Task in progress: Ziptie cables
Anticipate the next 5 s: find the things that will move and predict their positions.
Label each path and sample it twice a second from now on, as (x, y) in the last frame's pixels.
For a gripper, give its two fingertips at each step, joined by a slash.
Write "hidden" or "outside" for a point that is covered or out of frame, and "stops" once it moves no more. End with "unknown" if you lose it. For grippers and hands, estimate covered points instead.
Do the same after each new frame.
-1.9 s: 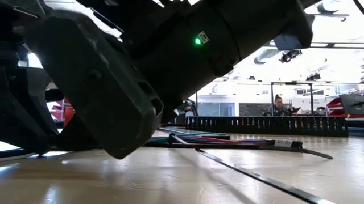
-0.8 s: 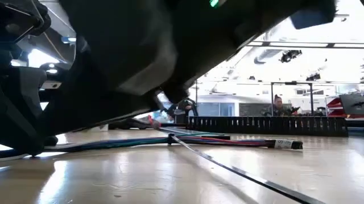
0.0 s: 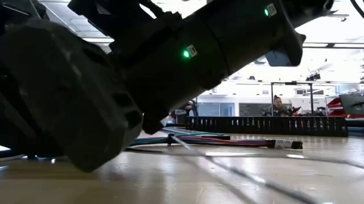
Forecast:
black zip tie: (210, 155) (210, 144) (208, 143) (206, 143) (209, 146) (216, 153) (207, 155) stops
black zip tie: (245, 173) (245, 173) (245, 173) (245, 173) (254, 171) (269, 166) (268, 163) stops
robot's left gripper: (42, 154)/(42, 154) (42, 154)/(42, 154) (42, 154)/(42, 154) (43, 153)/(42, 153) (42, 153)/(42, 153) (37, 157)/(37, 158) (84, 97)/(84, 97) (106, 104)/(106, 104) (122, 96)/(122, 96) (138, 66)/(138, 66) (145, 46)/(145, 46)
robot's right gripper: (40, 151)/(54, 146) (50, 147)/(59, 143) (44, 142)/(53, 139) (51, 141)/(52, 141) (69, 153)/(69, 153) (101, 168)/(101, 168) (114, 32)/(132, 41) (221, 93)/(223, 87) (231, 119)/(233, 116) (232, 122)/(234, 120) (237, 124)/(240, 123)

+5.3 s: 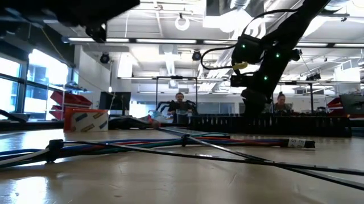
multicolored cable bundle: (147, 145) (147, 145) (147, 145) (147, 145) (147, 145) (147, 145) (146, 145) (145, 144) (148, 143) (161, 146) (168, 146)
black zip tie: (205, 156) (205, 156) (205, 156) (205, 156) (205, 156) (205, 156) (204, 156) (201, 152) (191, 132) (190, 127) (186, 110)
black zip tie: (267, 162) (267, 162) (267, 162) (267, 162) (267, 162) (267, 162) (267, 163) (268, 158) (274, 128) (267, 96) (265, 69)
black slotted cable duct: (270, 126) (249, 107) (186, 94) (137, 109) (131, 113) (124, 118) (121, 121) (120, 121) (118, 121) (120, 121) (127, 120)
robot's left gripper: outside outside outside outside outside outside (7, 21)/(7, 21) (2, 25)/(2, 25) (44, 30)/(44, 30) (122, 93)/(122, 93) (168, 123)/(168, 123)
robot's right gripper: (243, 126)/(244, 126) (225, 106)/(225, 106) (163, 94)/(163, 94) (105, 121)/(105, 121) (107, 75)/(113, 79) (247, 50)/(240, 58) (294, 135)/(282, 133) (293, 164)/(292, 164) (291, 90)/(290, 90) (321, 162)/(320, 162) (334, 154)/(334, 154)

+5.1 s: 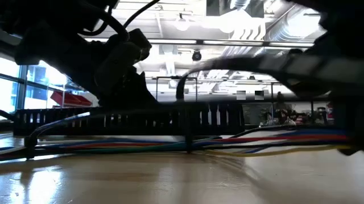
multicolored cable bundle: (169, 146) (155, 147) (165, 151) (173, 151) (175, 150) (168, 97) (163, 69) (160, 64) (148, 68) (130, 73) (111, 78)
black zip tie: (185, 107) (165, 130) (108, 178) (65, 182) (48, 177) (71, 166) (156, 159) (206, 158) (171, 152) (114, 142) (57, 131)
black zip tie: (264, 64) (258, 104) (250, 148) (264, 131) (236, 130) (262, 90) (275, 63) (281, 49) (256, 50) (209, 60) (162, 69)
black slotted cable duct: (129, 120) (129, 120) (129, 120) (129, 120) (124, 119) (121, 120) stops
robot's left gripper: (170, 121)/(170, 121) (180, 114)/(180, 114) (182, 73)/(182, 73) (145, 60)/(145, 60) (130, 72)/(130, 72) (116, 83)/(115, 80) (149, 107)/(138, 73) (107, 143)/(98, 134) (95, 111)/(95, 111) (46, 67)/(46, 67) (43, 96)/(43, 96)
robot's right gripper: (355, 153)/(355, 153) outside (360, 142)/(332, 139) (195, 137)/(184, 122) (219, 170)/(214, 165) (221, 97)/(221, 97) (213, 44)/(213, 44) (230, 31)/(230, 31) (241, 32)/(241, 32) (177, 46)/(177, 46) (173, 69)/(173, 69)

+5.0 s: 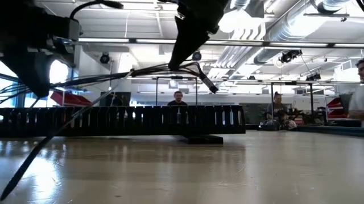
multicolored cable bundle: (111, 78) (99, 107) (97, 112) (95, 112) (93, 112) (93, 112) (102, 109) (116, 109) (134, 111) (151, 119) (149, 127)
black zip tie: (57, 131) (54, 119) (54, 116) (52, 116) (50, 115) (49, 115) (50, 114) (87, 124) (148, 142) (165, 97) (177, 60)
black zip tie: (162, 69) (160, 82) (162, 89) (161, 90) (159, 90) (157, 89) (155, 86) hidden hidden hidden hidden
long black duct cover: (191, 136) (191, 136) (191, 136) (191, 136) (191, 136) (191, 136) (191, 136) (196, 136) (205, 136) stops
robot's left gripper: (43, 96)/(43, 96) (43, 105)/(38, 106) (51, 104)/(51, 104) (91, 70)/(91, 70) (103, 41)/(103, 41) (107, 36)/(107, 36) (106, 41)/(106, 41) (105, 65)/(105, 65) (106, 84)/(106, 84) (101, 107)/(101, 107) (103, 101)/(103, 101)
robot's right gripper: (173, 69)/(173, 69) (188, 77)/(188, 77) (191, 77)/(191, 76) (201, 77)/(202, 78) (183, 131)/(196, 134) (158, 137)/(171, 140) (167, 137)/(169, 137) (201, 102)/(201, 102) (224, 94)/(224, 94) (248, 104)/(247, 104) (279, 106)/(267, 103)

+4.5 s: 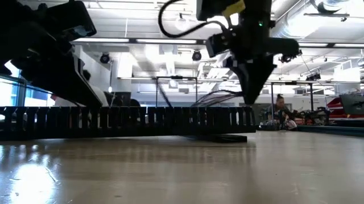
multicolored cable bundle: (151, 119) (149, 127) (150, 126) (151, 126) (154, 131) (156, 134) stops
black zip tie: (165, 97) (177, 60) (179, 62) (180, 65) (140, 60) (139, 55) stops
black slotted cable duct: (125, 122) (125, 122) (126, 121) (126, 120) (140, 125) (144, 127) stops
long black duct cover: (206, 136) (206, 136) (206, 136) (206, 136) (206, 138) hidden hidden hidden (214, 135) (222, 135) (222, 135)
robot's left gripper: (101, 107)/(101, 107) (103, 101)/(103, 101) (118, 55)/(118, 55) (119, 78)/(119, 79) (132, 91)/(131, 89) (96, 37)/(91, 31) (78, 53)/(74, 49) (82, 51)/(79, 48) (90, 31)/(88, 27) (91, 25)/(90, 20) (92, 26)/(91, 22)
robot's right gripper: (248, 104)/(247, 104) (279, 106)/(267, 103) (211, 64)/(215, 66) (198, 116)/(200, 116) (209, 119)/(208, 119) (176, 111)/(193, 110) (174, 134)/(191, 133) (191, 150)/(199, 146) (205, 125)/(205, 125) (197, 119)/(200, 116) (210, 135)/(217, 132)

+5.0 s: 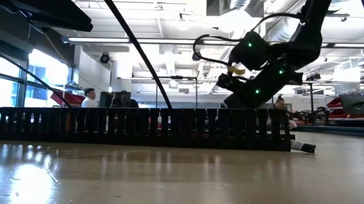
multicolored cable bundle: (156, 134) (156, 134) (156, 134) (156, 134) (156, 134) (156, 134) (157, 134) (159, 134) (162, 134) (171, 135) (173, 135)
black zip tie: (140, 53) (140, 53) (140, 53) (140, 53) (140, 53) (140, 53) (142, 53) (144, 53) (147, 53) (159, 53) (159, 54)
black slotted cable duct: (144, 127) (144, 127) (144, 127) (144, 127) (144, 127) (144, 127) (145, 127) (147, 127) (150, 128) (160, 128) (161, 128)
long black duct cover: (222, 135) (219, 135) (216, 124) (177, 77) (139, 74) (132, 73) (136, 71) (137, 77) (141, 78) (155, 81) (157, 91)
robot's left gripper: (92, 26)/(91, 22) (93, 25)/(91, 21) (93, 9)/(92, 3) outside (33, 29)/(33, 29) (33, 54)/(33, 54) (31, 77)/(31, 77) (29, 100)/(29, 100) (31, 101)/(31, 101) (38, 99)/(38, 99) (51, 83)/(51, 83)
robot's right gripper: (209, 135)/(216, 130) (218, 149)/(223, 147) (219, 134)/(223, 134) (191, 78)/(195, 84) (141, 79)/(150, 83) (136, 69)/(147, 77) (145, 75)/(155, 83) (145, 74)/(155, 83) (147, 74)/(157, 84) (158, 80)/(168, 88) (161, 103)/(171, 107)

